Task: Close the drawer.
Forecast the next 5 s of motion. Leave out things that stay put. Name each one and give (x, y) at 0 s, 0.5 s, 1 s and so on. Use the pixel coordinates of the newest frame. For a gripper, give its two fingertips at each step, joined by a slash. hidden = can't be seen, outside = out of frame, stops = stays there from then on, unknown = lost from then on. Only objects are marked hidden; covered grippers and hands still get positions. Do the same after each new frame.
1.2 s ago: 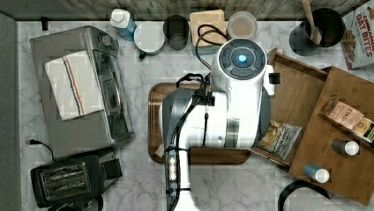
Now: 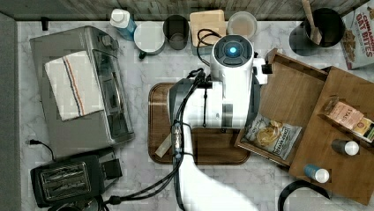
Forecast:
wooden drawer with black handle: (283, 110) (283, 110) (283, 110) (283, 110) (283, 110) (283, 110) (295, 114) (316, 123) (335, 131) stops
gray bag of chips: (272, 135) (272, 135) (272, 135) (272, 135) (272, 135) (272, 135) (283, 140) hidden hidden hidden hidden
gripper: (229, 95)/(225, 92) (228, 94)/(224, 91) (227, 77)/(224, 75) (232, 72)/(228, 69) (239, 74)/(235, 71) (241, 75)/(236, 73) (252, 84)/(247, 83) (273, 92)/(269, 91) (298, 103)/(293, 101) stops

